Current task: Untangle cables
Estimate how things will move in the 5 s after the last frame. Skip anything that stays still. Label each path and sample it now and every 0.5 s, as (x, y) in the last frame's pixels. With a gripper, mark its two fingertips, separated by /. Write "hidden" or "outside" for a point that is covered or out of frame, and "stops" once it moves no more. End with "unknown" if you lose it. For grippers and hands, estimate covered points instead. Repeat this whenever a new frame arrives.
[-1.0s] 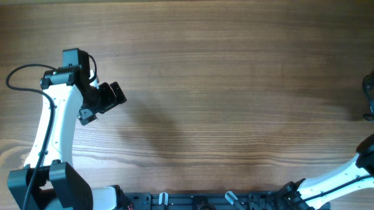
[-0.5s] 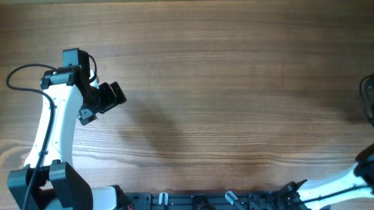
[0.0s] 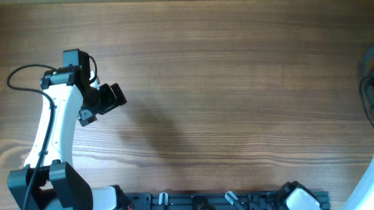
robot's left gripper: (98, 118)/(124, 103) (101, 117)/(127, 103) (101, 117)/(127, 103) (102, 117)/(128, 103) (103, 117)/(129, 103) (103, 117)/(129, 103) (103, 116)/(129, 102) (103, 116)/(129, 102) (107, 111)/(132, 99) (112, 96)/(144, 96) (112, 89)/(146, 96)
robot's right gripper: outside (289, 107)/(333, 86) (286, 187)/(358, 168) (309, 167)/(353, 163) (306, 129)/(343, 118) (281, 119)/(318, 103) (271, 108)/(298, 104) (273, 107)/(300, 106) (261, 111)/(288, 105) stops

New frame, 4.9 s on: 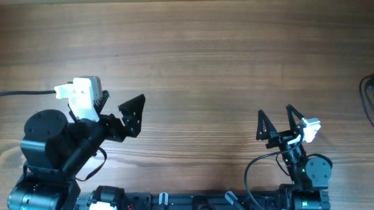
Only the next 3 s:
robot's left gripper: (109, 92)/(143, 96) (113, 92)/(147, 102) (112, 98)/(142, 108) (103, 106)/(129, 106) (102, 114)/(127, 109) stops

